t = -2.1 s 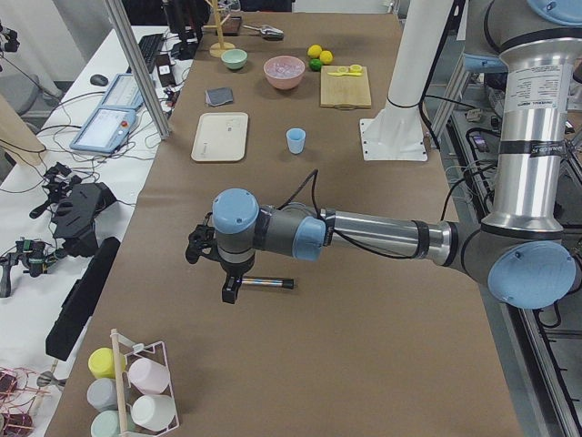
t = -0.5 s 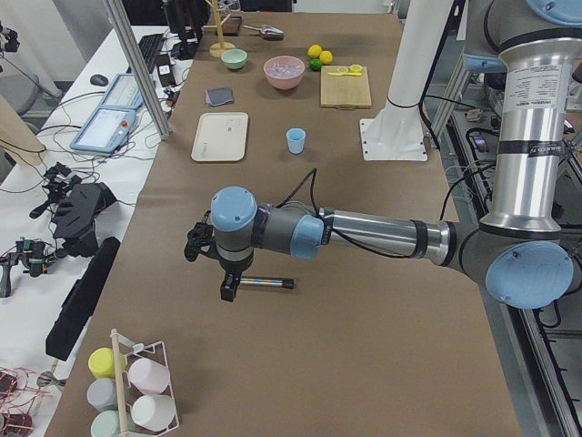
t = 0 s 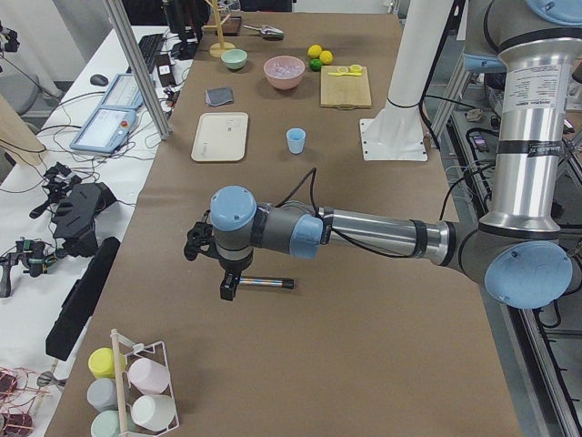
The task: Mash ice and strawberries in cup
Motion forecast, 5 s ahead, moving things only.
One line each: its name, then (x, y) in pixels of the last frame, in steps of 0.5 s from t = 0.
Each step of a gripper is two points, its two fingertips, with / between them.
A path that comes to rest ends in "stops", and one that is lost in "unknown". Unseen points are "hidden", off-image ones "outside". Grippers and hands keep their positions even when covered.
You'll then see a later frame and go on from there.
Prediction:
robot's right gripper: (295, 7)/(298, 1) (295, 7)/(298, 1) (295, 8)/(298, 1) (292, 6)/outside (286, 5)/outside (276, 20)/(277, 14) (269, 40)/(270, 34) (271, 55)/(270, 48) (278, 69)/(276, 62) (282, 75)/(279, 68) (283, 78)/(280, 70)

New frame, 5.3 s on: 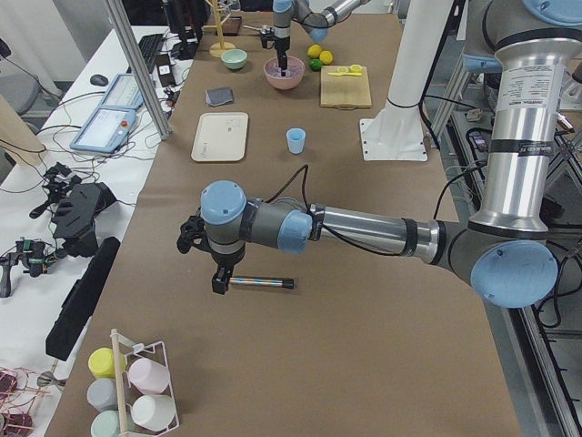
clear ice cube: (280, 75) (280, 75) (280, 75) (280, 75) (279, 76) (275, 69) (271, 61) (276, 80) (282, 100) (287, 117) (293, 124)
robot's left gripper: (224, 289)/(236, 258) (224, 287)/(236, 257) (221, 285)/(233, 255) (219, 284)/(232, 254) (219, 283)/(232, 254) (218, 282)/(230, 252) (216, 280)/(229, 250) (218, 286)/(231, 256) (218, 293)/(229, 262) (215, 295)/(226, 265) (210, 296)/(221, 265)
robot's right gripper: (283, 79)/(281, 71) (283, 80)/(280, 72) (281, 81)/(279, 74) (280, 82)/(277, 76) (279, 82)/(278, 78) (278, 79)/(277, 76) (271, 66)/(270, 64) (266, 73)/(266, 71) (277, 102)/(276, 100) (286, 119)/(284, 117) (293, 127)/(291, 124)

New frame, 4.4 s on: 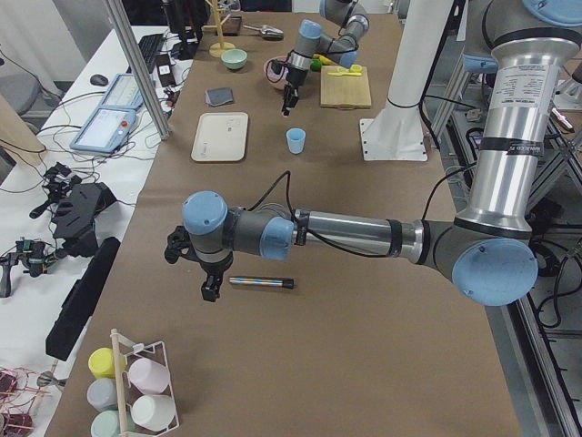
robot's left gripper: (216, 296)/(227, 265) (210, 295)/(222, 265) (208, 295)/(219, 264) (206, 294)/(217, 263) (204, 292)/(216, 261) (202, 287)/(214, 257) (199, 280)/(213, 251) (198, 277)/(212, 247) (197, 275)/(211, 245) (197, 271)/(211, 242) (196, 269)/(211, 240)
robot's right gripper: (284, 117)/(282, 114) (292, 126)/(290, 123) (292, 129)/(290, 126) (293, 132)/(289, 125) (281, 110)/(278, 102) (270, 81)/(269, 74) (274, 70)/(274, 63) (282, 72)/(281, 64) (286, 78)/(284, 73) (287, 79)/(285, 74) (289, 82)/(287, 77)

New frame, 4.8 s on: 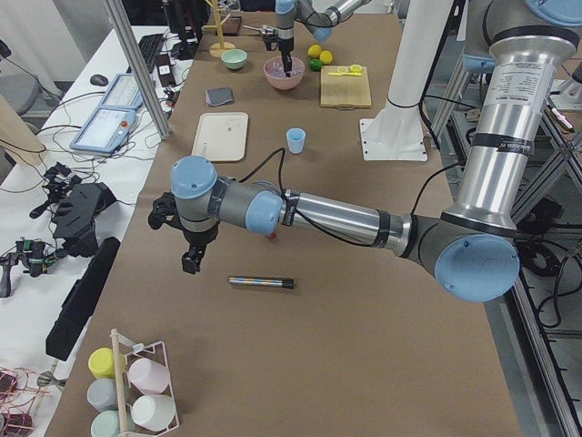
clear ice cube: (287, 76) (287, 76) (287, 76) (285, 74) (278, 69) (280, 82) (288, 105) hidden hidden hidden hidden
robot's left gripper: (196, 269)/(211, 241) (196, 269)/(211, 240) (196, 266)/(211, 237) (196, 264)/(212, 235) (197, 264)/(212, 236) (201, 271)/(216, 242) (204, 280)/(218, 250) (205, 287)/(218, 257) stops
robot's right gripper: (288, 80)/(286, 76) (289, 82)/(287, 78) (289, 82)/(288, 79) (286, 79)/(285, 77) (278, 70)/(277, 68) (275, 83)/(274, 82) (289, 108)/(288, 107) (289, 125)/(288, 123) (291, 130)/(290, 128) (295, 131)/(292, 125) (279, 106)/(276, 98)

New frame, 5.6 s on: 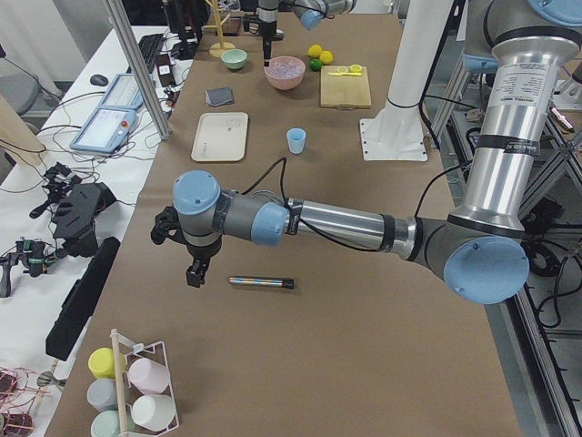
robot's left gripper: (201, 282)/(214, 252) (199, 279)/(213, 249) (197, 277)/(213, 248) (194, 274)/(210, 245) (194, 273)/(209, 244) (192, 270)/(208, 242) (188, 267)/(204, 239) (185, 265)/(203, 237) (182, 261)/(200, 234) stops
robot's right gripper: (266, 70)/(266, 60) (274, 66)/(272, 55) (279, 66)/(276, 55) (280, 70)/(278, 62) (280, 72)/(278, 65) (280, 75)/(280, 69) (277, 68)/(284, 63) (274, 69)/(286, 67) (276, 76)/(289, 74) stops

